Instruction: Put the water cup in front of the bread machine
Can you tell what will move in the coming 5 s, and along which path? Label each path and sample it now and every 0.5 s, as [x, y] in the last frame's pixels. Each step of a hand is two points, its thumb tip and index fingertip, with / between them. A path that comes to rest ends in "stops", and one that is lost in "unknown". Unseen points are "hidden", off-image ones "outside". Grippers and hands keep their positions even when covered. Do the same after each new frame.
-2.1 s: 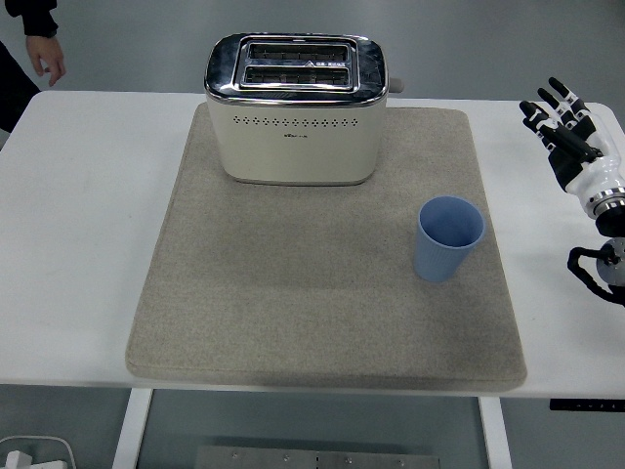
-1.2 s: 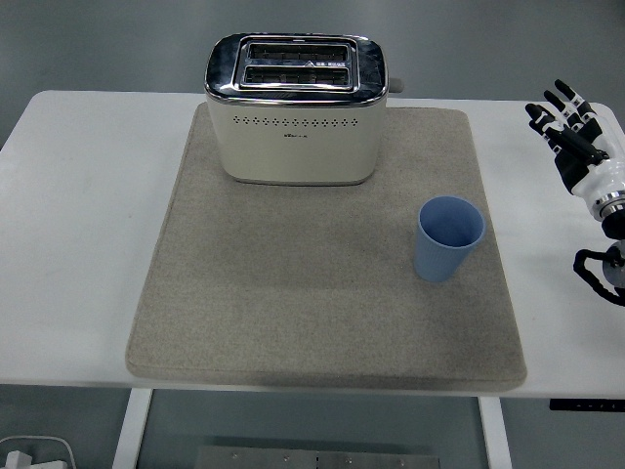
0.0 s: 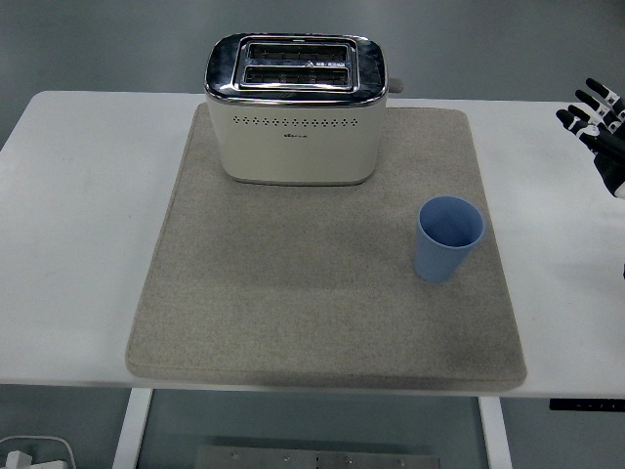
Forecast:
black and white robot hand: [565, 125]/[589, 81] [564, 147]/[588, 99] [585, 187]/[600, 131] [580, 235]/[591, 171] [556, 235]/[569, 169] [538, 218]/[557, 158] [510, 237]/[526, 181] [507, 246]/[524, 188] [498, 247]/[516, 185] [478, 258]/[494, 191] [459, 261]/[474, 194]

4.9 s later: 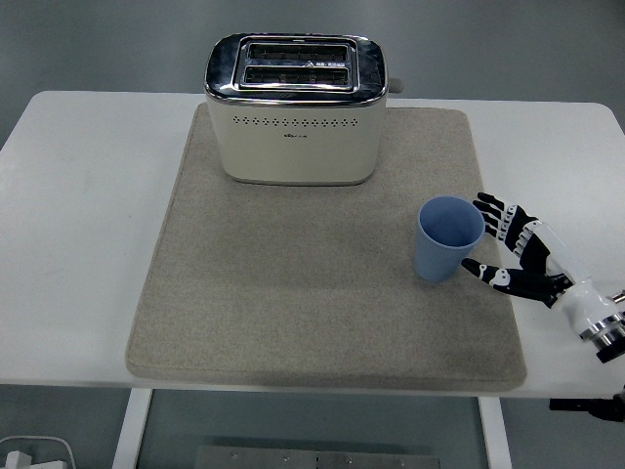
blue plastic cup: [447, 237] [447, 237] [447, 237] [445, 236] [443, 234] [434, 214] [397, 200] [342, 194] [306, 200] [295, 197] [295, 195]
black and white robot hand: [463, 262]/[478, 194] [444, 259]/[458, 192] [439, 260]/[453, 193] [434, 259]/[447, 195] [433, 253]/[449, 198] [423, 235]/[441, 178] [388, 223]/[402, 161] [335, 217]/[344, 154] [301, 221]/[307, 160] [290, 217]/[296, 157] [289, 215]/[295, 157]

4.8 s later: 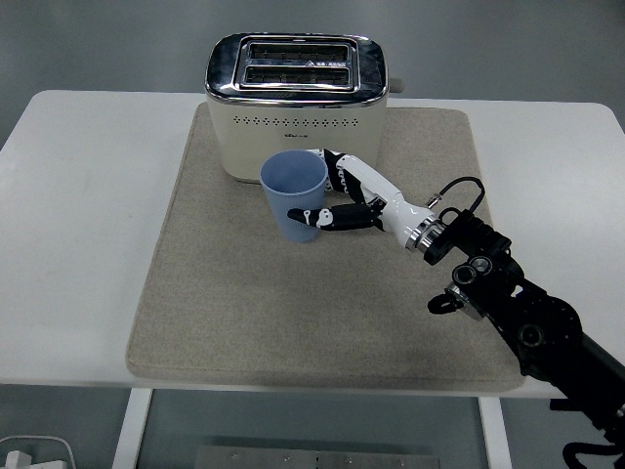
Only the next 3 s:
blue plastic cup: [295, 193] [296, 198] [299, 196] [304, 195] [309, 195] stops
black and white robot hand: [289, 213]/[295, 154] [290, 219]/[296, 160] [294, 219]/[300, 159] [296, 219]/[299, 153] [297, 214]/[300, 146] [317, 206]/[321, 139] [340, 202]/[344, 136]

